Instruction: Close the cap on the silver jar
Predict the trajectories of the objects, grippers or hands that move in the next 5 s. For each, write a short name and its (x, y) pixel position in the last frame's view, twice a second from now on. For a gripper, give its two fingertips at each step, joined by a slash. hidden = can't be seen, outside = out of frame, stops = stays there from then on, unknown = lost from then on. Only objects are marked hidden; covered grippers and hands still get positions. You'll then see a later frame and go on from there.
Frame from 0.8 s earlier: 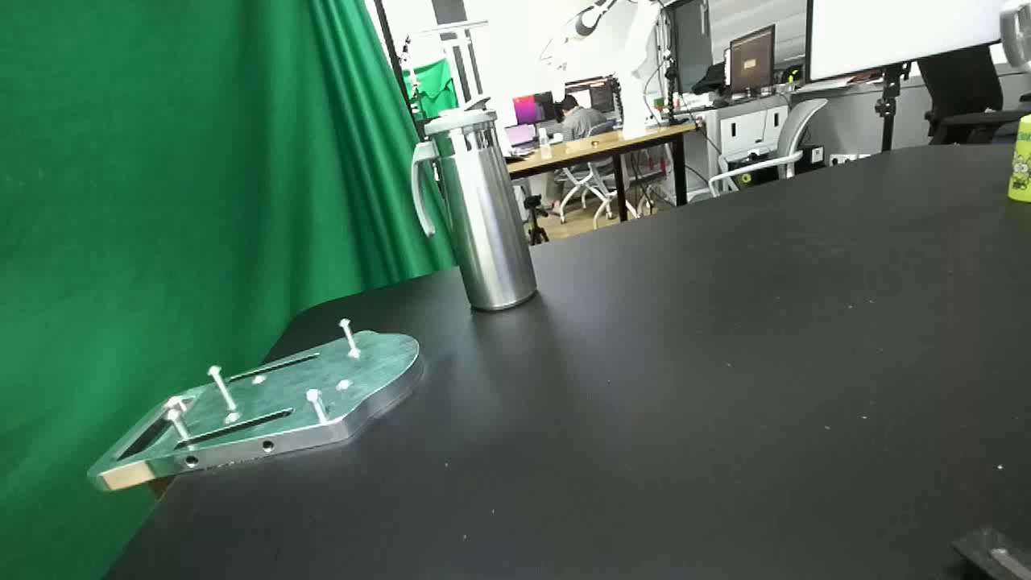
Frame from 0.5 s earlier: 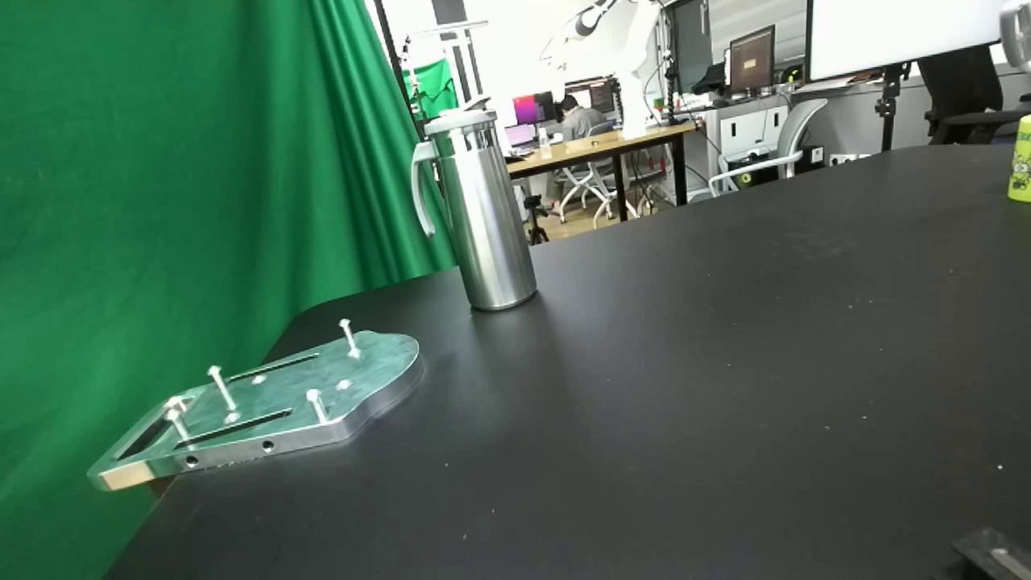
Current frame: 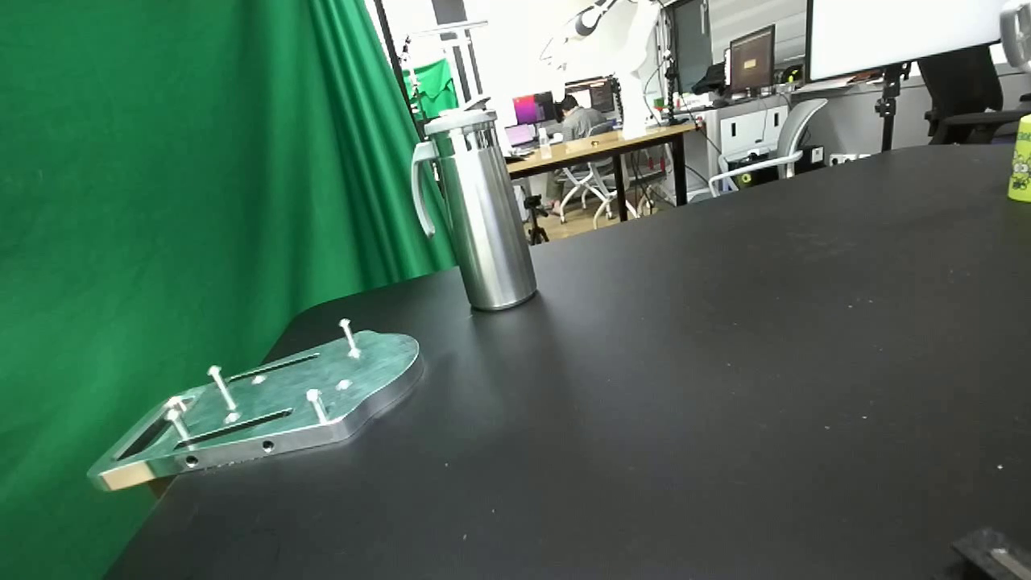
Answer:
black robot gripper: outside outside outside outside (579, 21)/(587, 18) (574, 24)/(582, 22) (540, 44)/(548, 42) (501, 67)/(509, 66) (491, 81)/(499, 79) (481, 95)/(489, 93) (478, 101)/(486, 100)

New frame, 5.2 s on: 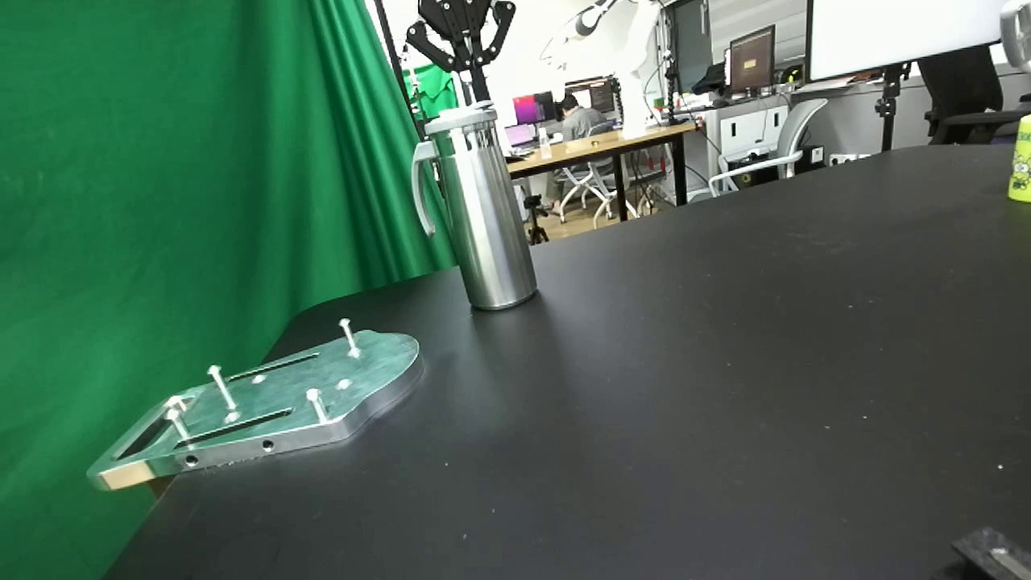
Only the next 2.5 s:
black robot gripper: (478, 101)/(487, 100) (480, 102)/(488, 100) (482, 106)/(488, 105) (469, 76)/(475, 74) (455, 45)/(462, 43) (443, 16)/(449, 14)

